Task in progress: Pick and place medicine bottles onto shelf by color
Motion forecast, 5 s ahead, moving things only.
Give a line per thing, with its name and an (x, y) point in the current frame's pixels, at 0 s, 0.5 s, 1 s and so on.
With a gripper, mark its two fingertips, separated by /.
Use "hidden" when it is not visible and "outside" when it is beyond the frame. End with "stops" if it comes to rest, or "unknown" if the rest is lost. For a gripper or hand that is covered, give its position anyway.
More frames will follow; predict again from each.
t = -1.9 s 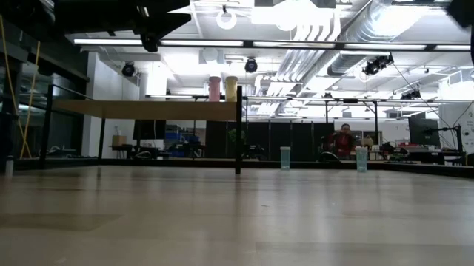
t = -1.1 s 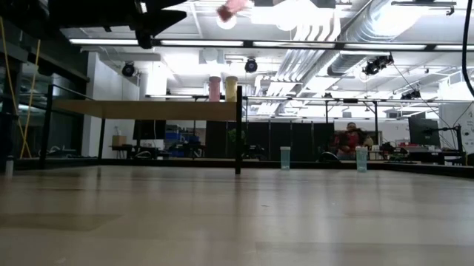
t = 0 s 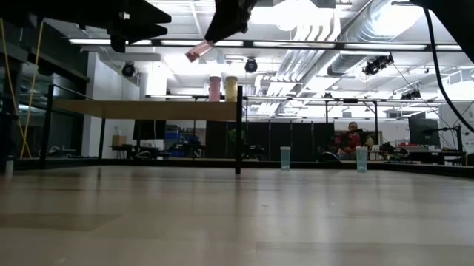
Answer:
orange medicine bottle: (200, 50) (193, 46) (210, 75) (217, 79) stops
robot's left gripper: (167, 30)/(171, 20) (167, 46)/(174, 38) (180, 49)/(180, 48) (191, 63)/(191, 63) (205, 69)/(205, 69) (203, 77)/(203, 77) (204, 88)/(204, 88) (205, 88)/(205, 88) (202, 81)/(202, 81) (202, 81)/(202, 81) (204, 85)/(204, 85)
robot's right gripper: (207, 39)/(209, 43) (200, 35)/(202, 38) (216, 65)/(218, 66) (222, 68)/(224, 69) stops

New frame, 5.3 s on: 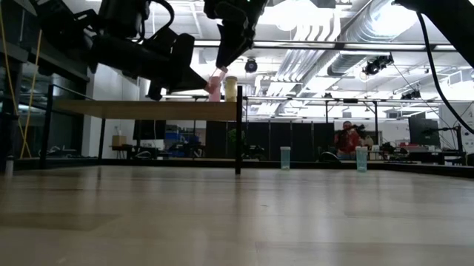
orange medicine bottle: (216, 80) (214, 78) (212, 79) (218, 157) (216, 173) stops
robot's left gripper: (208, 85)/(208, 85) (208, 85)/(208, 85) (208, 86)/(208, 86) (207, 79)/(207, 79) (202, 76)/(202, 76) (192, 62)/(192, 62) (178, 31)/(178, 31) stops
robot's right gripper: (219, 67)/(221, 69) (214, 65)/(216, 67) (211, 65)/(214, 67) (211, 66)/(214, 68) (213, 67)/(215, 68) (254, 60)/(253, 64) (307, 121)/(300, 123) (253, 136)/(243, 132) (245, 171)/(213, 159) (236, 176)/(203, 164) (233, 180)/(211, 173)

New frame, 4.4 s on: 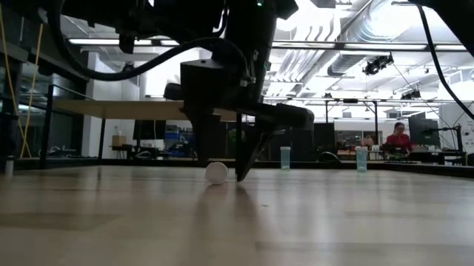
orange medicine bottle: (216, 173) (216, 173) (216, 173) (217, 173) (219, 166) (225, 124) (230, 68) (216, 65) (210, 84) (213, 87) (213, 88)
robot's right gripper: (241, 177)/(207, 165) (235, 180)/(211, 172) (229, 181)/(207, 173) (229, 181)/(208, 174) (226, 181)/(211, 176) (236, 117)/(227, 120) (243, 71)/(239, 76) (206, 41)/(209, 47) (199, 65)/(205, 69) (203, 71)/(209, 75) (203, 72)/(209, 76)

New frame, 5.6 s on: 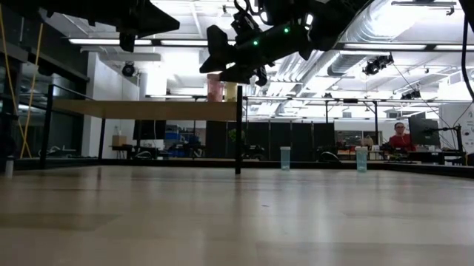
blue medicine bottle: (285, 158) (285, 158) (285, 158) (285, 158) (285, 158) (285, 158) (285, 158) (285, 158) (285, 148) (274, 102) (233, 51)
robot's right gripper: (201, 70)/(214, 78) (198, 56)/(211, 65) (207, 16)/(219, 25) (282, 15)/(289, 21) (307, 107)/(318, 112) (277, 137)/(289, 139) (276, 149)/(289, 150) (279, 150)/(288, 150) (281, 150)/(287, 151) (274, 85)/(279, 87) (233, 32)/(237, 35)

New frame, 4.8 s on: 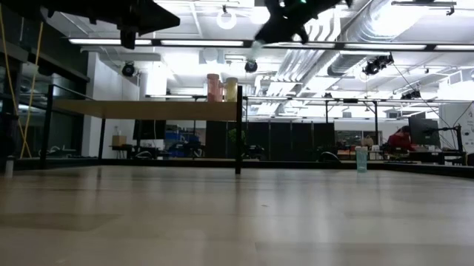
blue medicine bottle: (253, 52) (209, 55) (193, 77) (197, 81) (200, 84) stops
robot's left gripper: (180, 21)/(180, 21) (146, 7)/(146, 7) (140, 1)/(140, 1) stops
robot's right gripper: (256, 40)/(260, 43) (207, 39)/(211, 42) (191, 61)/(196, 64) (196, 67)/(200, 70) (197, 69)/(201, 71) stops

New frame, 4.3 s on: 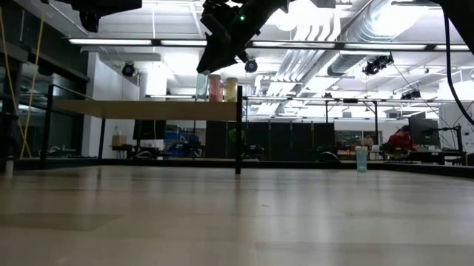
robot's right gripper: (198, 71)/(203, 73) (196, 69)/(204, 74) (195, 68)/(204, 73) (188, 48)/(195, 53) (224, 70)/(224, 70) (202, 96)/(202, 96) (204, 99)/(204, 99) (201, 99)/(201, 99) (289, 79)/(289, 79) (347, 97)/(349, 97) (355, 130)/(374, 129)

